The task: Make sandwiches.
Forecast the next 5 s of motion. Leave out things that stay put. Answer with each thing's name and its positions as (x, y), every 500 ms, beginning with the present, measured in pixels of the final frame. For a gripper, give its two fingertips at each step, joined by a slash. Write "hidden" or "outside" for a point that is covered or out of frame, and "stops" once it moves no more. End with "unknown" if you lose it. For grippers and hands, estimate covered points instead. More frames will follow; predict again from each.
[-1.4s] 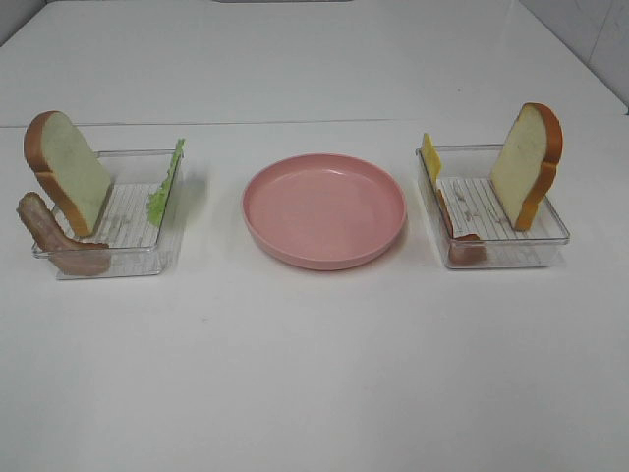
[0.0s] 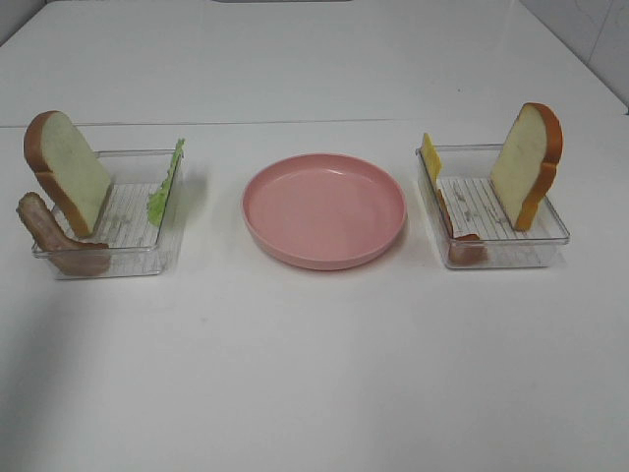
white bread slice: (68, 173) (69, 174) (70, 174) (70, 171) (70, 130) (93, 8) (293, 65) (344, 179) (342, 187) (329, 196) (323, 204)
left gripper: outside outside outside (40, 154)/(76, 164) (35, 133)/(69, 146) outside (261, 47)/(293, 44) (318, 168)/(347, 165) (317, 177)/(349, 175) (281, 185)/(345, 183) (256, 124)/(335, 123)

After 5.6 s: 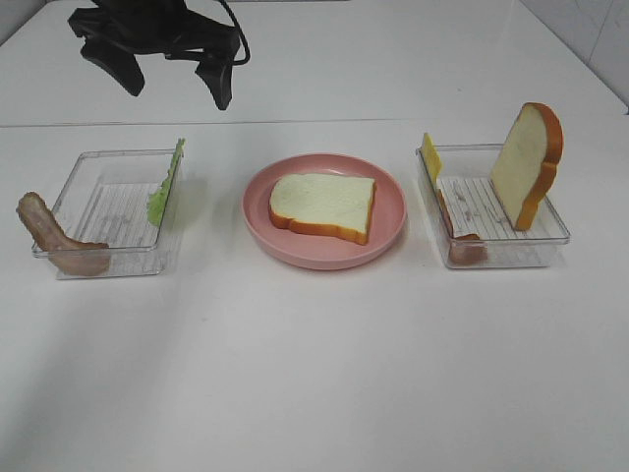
green lettuce leaf: (165, 184) (165, 184) (164, 184) (163, 185) (211, 151) (258, 117) (303, 117) (344, 167) (350, 190) (335, 193) (319, 196)
left gripper: (136, 95)/(223, 109) (133, 143)/(217, 162) (149, 164)/(199, 176) (169, 179)/(178, 180) (211, 145)/(220, 146) (253, 111)/(263, 112) (294, 111)/(304, 112) (333, 162)/(343, 162) (319, 174)/(344, 177) (270, 159)/(321, 170) (221, 144)/(297, 162)

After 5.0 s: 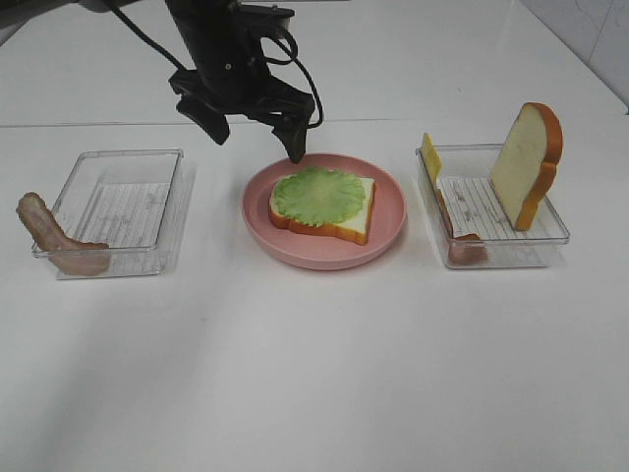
brown bacon strip: (57, 240) (57, 240) (57, 240) (57, 240) (57, 240) (57, 240) (59, 240) (52, 183) (133, 58) (281, 71) (354, 158)
left gripper: (221, 144)/(297, 162) (129, 167)/(191, 179) (37, 190)/(86, 195) (0, 216)/(62, 214) (2, 226)/(60, 225) (12, 235)/(45, 234) (24, 233)/(37, 232) (34, 178)/(44, 177) (108, 50)/(118, 47) (262, 64)/(272, 60) (341, 151)/(350, 148)

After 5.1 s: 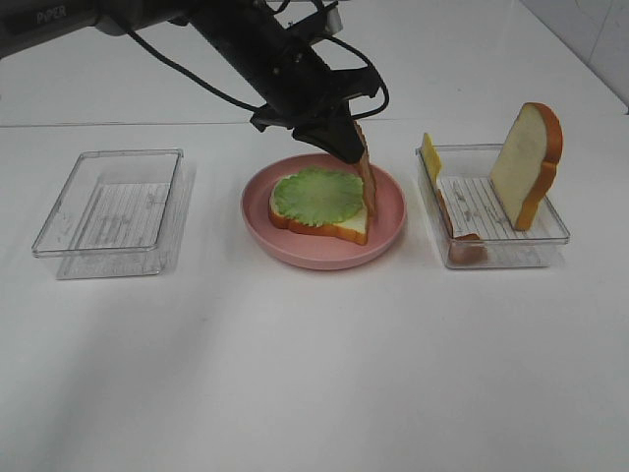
brown bacon strip: (364, 169) (357, 184) (343, 188) (330, 191) (320, 194) stops
left gripper: (352, 163)/(361, 159) (338, 176)/(354, 174) (303, 171)/(339, 176) (269, 167)/(324, 178) (233, 145)/(303, 164) (154, 95)/(229, 120) (0, 18)/(72, 46) (0, 39)/(23, 49) outside outside outside

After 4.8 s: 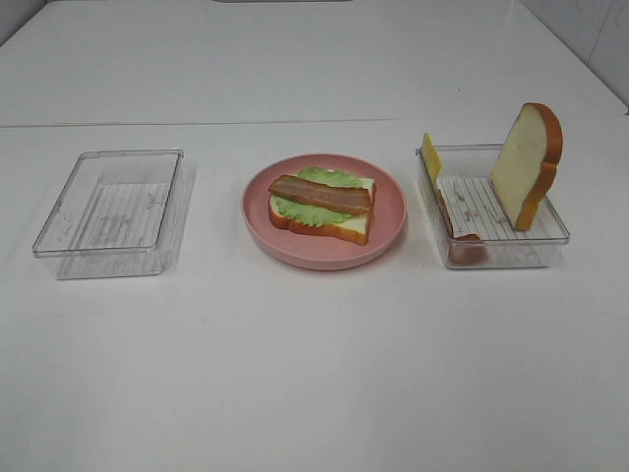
right gripper: outside outside outside outside outside (590, 217)/(619, 222) (469, 190)/(569, 194) (409, 198)/(496, 198) (400, 217)/(484, 217) (425, 219)/(472, 217) (442, 219)/(462, 216)

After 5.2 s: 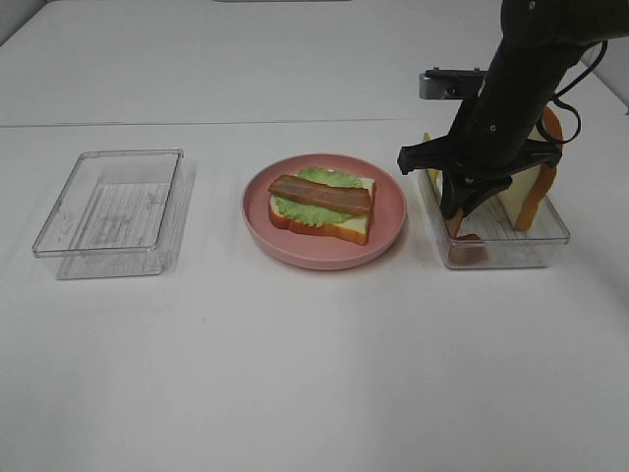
brown bacon strip: (459, 229) (452, 195) (403, 116) (314, 114) (276, 165) (267, 169) (265, 184) (310, 187) (319, 191) stops
right gripper: (447, 218)/(458, 216) (446, 183)/(456, 181) (402, 97)/(410, 96) (309, 94)/(317, 95) (270, 149)/(277, 150) (262, 150)/(269, 152) (270, 165)/(277, 167) (333, 175)/(340, 174) (323, 178)/(368, 177) (311, 163)/(390, 163) (335, 113)/(421, 109)

